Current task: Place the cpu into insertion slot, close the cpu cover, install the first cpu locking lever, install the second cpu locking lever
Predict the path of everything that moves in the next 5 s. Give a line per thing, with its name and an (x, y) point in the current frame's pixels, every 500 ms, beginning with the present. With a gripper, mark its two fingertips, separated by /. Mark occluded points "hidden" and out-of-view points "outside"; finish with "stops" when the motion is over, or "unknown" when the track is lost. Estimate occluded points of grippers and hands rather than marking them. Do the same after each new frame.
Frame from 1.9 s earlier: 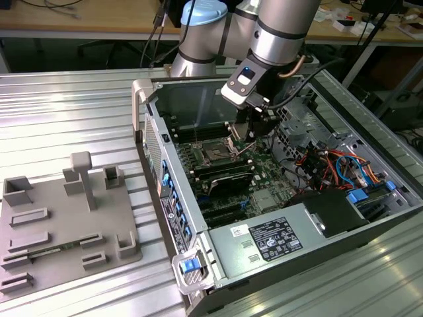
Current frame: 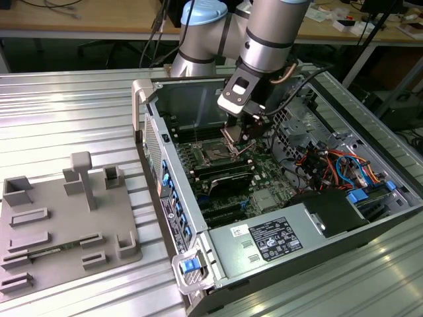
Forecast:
square silver CPU: (235, 134) (233, 134) (230, 135) (229, 136) (227, 137) (225, 138) (224, 139) (222, 140) (220, 141) stops
gripper: (243, 140)/(232, 126) (241, 140)/(230, 126) (240, 140)/(229, 126) (238, 141)/(227, 127) (236, 142)/(225, 128) (234, 143)/(224, 129) (232, 145)/(223, 131) (230, 146)/(221, 132) (228, 148)/(220, 133) stops

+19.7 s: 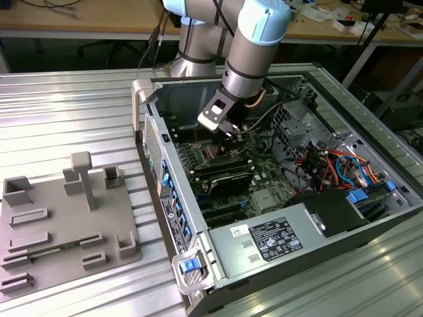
gripper: (223, 150)/(218, 141) (222, 149)/(219, 142) (221, 147)/(220, 145) (220, 147)/(220, 146) (221, 146)/(221, 146) (221, 143)/(221, 143) stops

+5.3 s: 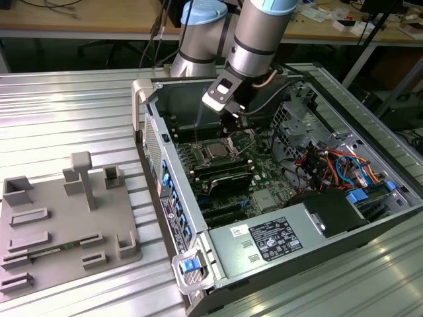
gripper: (225, 134)/(225, 134) (233, 128)/(233, 128) (234, 127)/(234, 127) (238, 126)/(238, 126) (242, 126)/(242, 126) (242, 126)/(242, 126) (242, 126)/(242, 126) (243, 126)/(242, 125) (245, 125)/(245, 125) (247, 123)/(247, 123) (253, 122)/(253, 122)

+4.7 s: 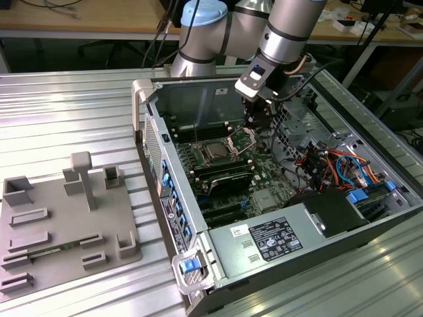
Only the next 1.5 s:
gripper: (249, 123)/(249, 123) (256, 122)/(255, 121) (262, 121)/(262, 120) (265, 121)/(265, 121)

